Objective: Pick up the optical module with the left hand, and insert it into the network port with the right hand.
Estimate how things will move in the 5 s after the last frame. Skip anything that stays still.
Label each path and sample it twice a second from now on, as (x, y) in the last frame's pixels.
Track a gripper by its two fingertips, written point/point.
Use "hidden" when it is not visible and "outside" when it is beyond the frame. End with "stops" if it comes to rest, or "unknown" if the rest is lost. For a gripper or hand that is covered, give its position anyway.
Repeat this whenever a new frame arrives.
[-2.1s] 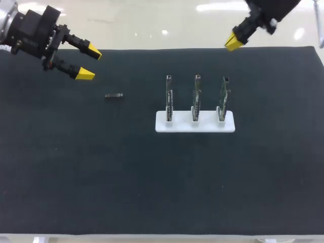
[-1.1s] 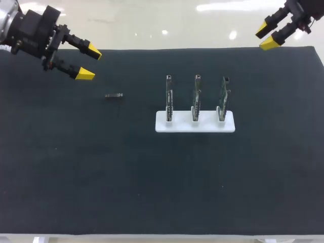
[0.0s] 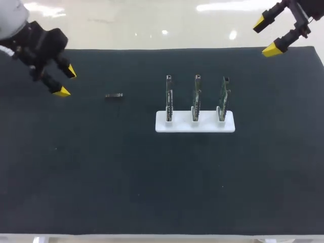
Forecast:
robot's left gripper: (74, 74)/(67, 97) (86, 74)/(81, 94) (94, 74)/(90, 91) (100, 77)/(96, 93) (103, 76)/(99, 93) (105, 77)/(102, 94) (108, 82)/(107, 99) (109, 84)/(108, 101) (110, 86)/(108, 103) (109, 90)/(108, 100) (109, 92)/(108, 100)

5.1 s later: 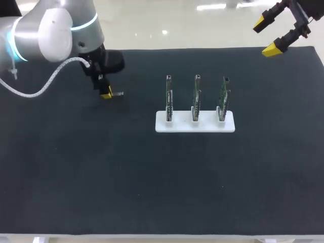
small metal optical module: (115, 94) (116, 71) (103, 48) (92, 45) (107, 46) (122, 47) (138, 48) (149, 46) (160, 52) (167, 54) (168, 53)
robot's left gripper: (109, 92)/(109, 99) (112, 69)/(110, 77) (101, 46)/(97, 55) (92, 45)/(87, 54) (93, 42)/(89, 52) (119, 46)/(116, 56) (139, 50)/(136, 59) (149, 49)/(148, 59) (158, 55)/(159, 65) (164, 57)/(166, 68) (166, 56)/(167, 66)

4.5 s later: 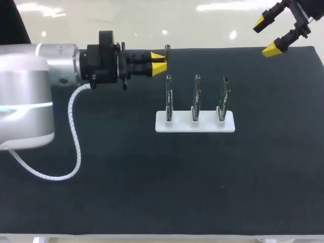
robot's left gripper: (164, 57)/(166, 68) (166, 56)/(167, 66) (166, 56)/(167, 66) (166, 56)/(167, 66) (166, 56)/(167, 66) (166, 56)/(167, 66) (166, 56)/(167, 66) (166, 56)/(167, 66) (166, 56)/(167, 66) (165, 54)/(167, 69) (163, 52)/(167, 76)
robot's right gripper: (263, 55)/(255, 33) (263, 55)/(255, 33) (263, 55)/(254, 33) (230, 47)/(222, 26) (191, 42)/(189, 23) (171, 50)/(172, 30) (168, 56)/(170, 38) (166, 54)/(168, 43) (163, 54)/(165, 47) (163, 52)/(164, 48) (163, 51)/(164, 48)

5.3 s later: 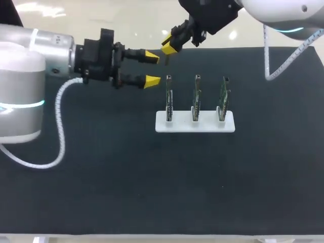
small metal optical module: (168, 55) (172, 55) (176, 55) (190, 55) (212, 57) (223, 63) (226, 68) (227, 69) (227, 70) (227, 68) (227, 66)
robot's left gripper: (157, 57)/(159, 82) (130, 55)/(127, 79) (119, 51)/(113, 74) stops
robot's right gripper: (164, 52)/(164, 48) (165, 52)/(166, 49) (169, 53)/(169, 49) (184, 52)/(184, 48) (210, 54)/(210, 50) (220, 61)/(219, 58) (222, 67)/(221, 64) (225, 67)/(224, 64) (224, 68)/(223, 65) (224, 67)/(224, 63) (224, 64)/(224, 60)

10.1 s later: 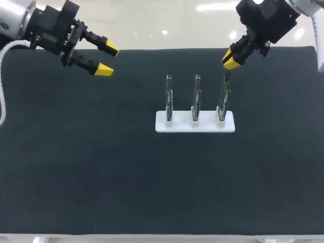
robot's right gripper: (225, 68)/(224, 64) (225, 68)/(224, 64) (226, 67)/(225, 64) (225, 68)/(224, 64) (225, 67)/(224, 64) (225, 66)/(224, 63) (225, 69)/(224, 65) (225, 70)/(224, 67) (225, 71)/(224, 65) (231, 70)/(226, 54) (228, 61)/(227, 60)

